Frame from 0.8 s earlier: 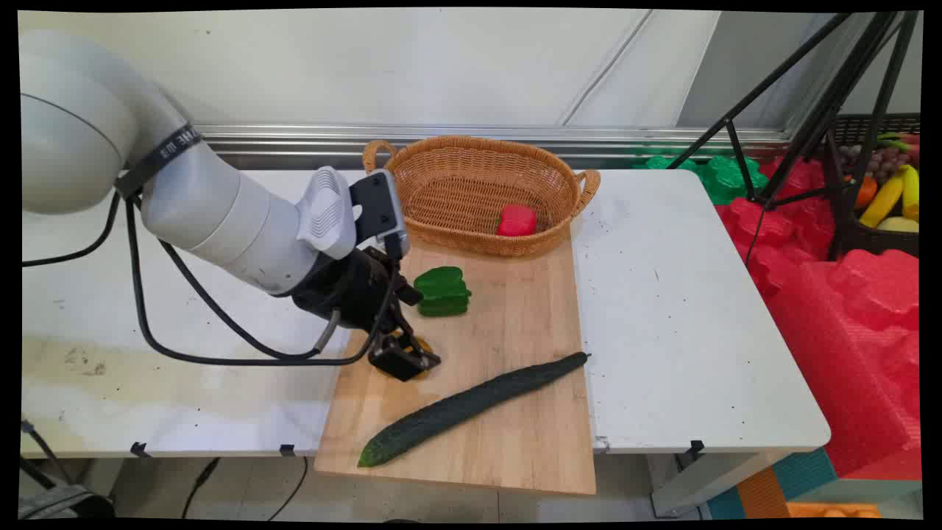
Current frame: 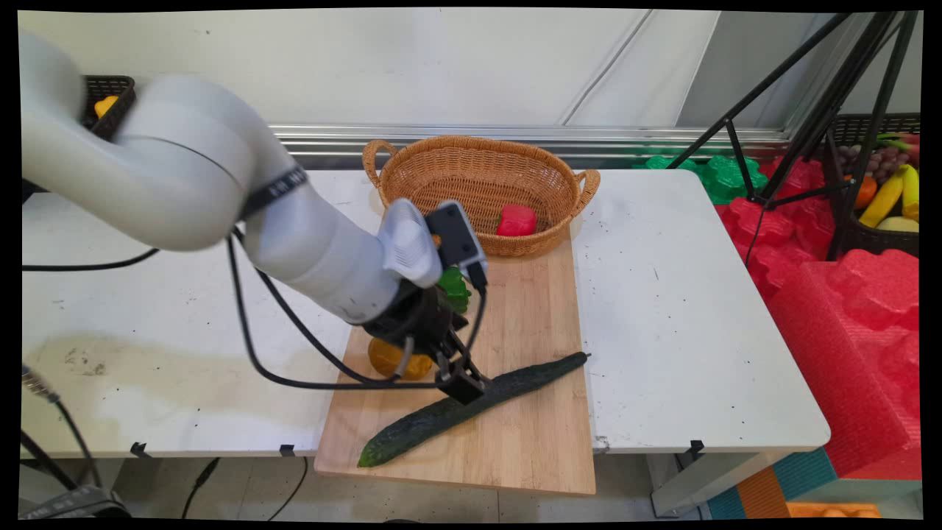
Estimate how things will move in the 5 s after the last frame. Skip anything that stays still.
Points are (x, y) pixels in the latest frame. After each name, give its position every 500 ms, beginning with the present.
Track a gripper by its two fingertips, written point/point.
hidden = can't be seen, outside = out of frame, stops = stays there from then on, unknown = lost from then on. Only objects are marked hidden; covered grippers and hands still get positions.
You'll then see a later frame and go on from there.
long dark green cucumber: (469, 403) (469, 403) (469, 403) (478, 383) (486, 362) (510, 250) (534, 139) (544, 89) (541, 104) (539, 145) (537, 175)
black two-finger gripper: (486, 380)/(469, 400) (496, 396)/(491, 424) (489, 390)/(497, 424) (493, 367)/(502, 397) (497, 344)/(506, 371) (520, 231)/(530, 256) (543, 118)/(553, 141) (552, 70)/(562, 91) (542, 90)/(553, 109) (540, 132)/(552, 149) (537, 163)/(549, 180)

